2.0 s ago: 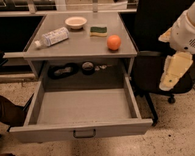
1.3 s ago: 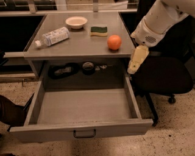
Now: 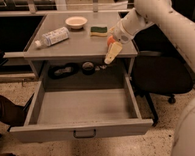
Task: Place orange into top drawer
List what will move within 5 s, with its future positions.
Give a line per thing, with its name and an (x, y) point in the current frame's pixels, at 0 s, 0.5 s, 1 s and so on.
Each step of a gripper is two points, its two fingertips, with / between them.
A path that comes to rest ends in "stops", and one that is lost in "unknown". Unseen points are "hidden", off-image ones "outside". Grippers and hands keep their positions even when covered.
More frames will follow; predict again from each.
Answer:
orange: (114, 42) (114, 42) (114, 42) (114, 42) (114, 42) (114, 42) (115, 41) (115, 41) (115, 41) (116, 46) (115, 55)
white robot gripper with yellow fingers: (107, 62)/(109, 31) (103, 59)/(104, 28) (103, 57)/(105, 27) (105, 54)/(108, 25) (108, 51)/(112, 23) (108, 50)/(113, 26) (108, 47)/(111, 30) (108, 44)/(110, 33) (108, 44)/(109, 33) (109, 50)/(110, 38) (108, 59)/(108, 46)

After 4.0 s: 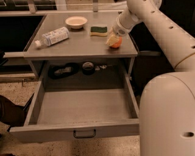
orange: (115, 41) (116, 46) (115, 55) (114, 65) (112, 76) (102, 95) (93, 103) (89, 105) (91, 106) stops
white robot gripper with yellow fingers: (108, 44)/(109, 33) (109, 50)/(110, 38) (108, 59)/(108, 46) (106, 69)/(106, 57) (104, 80)/(103, 67) (97, 100)/(93, 88) (89, 108)/(84, 96) (84, 110)/(80, 98) (86, 112)/(83, 100) stops

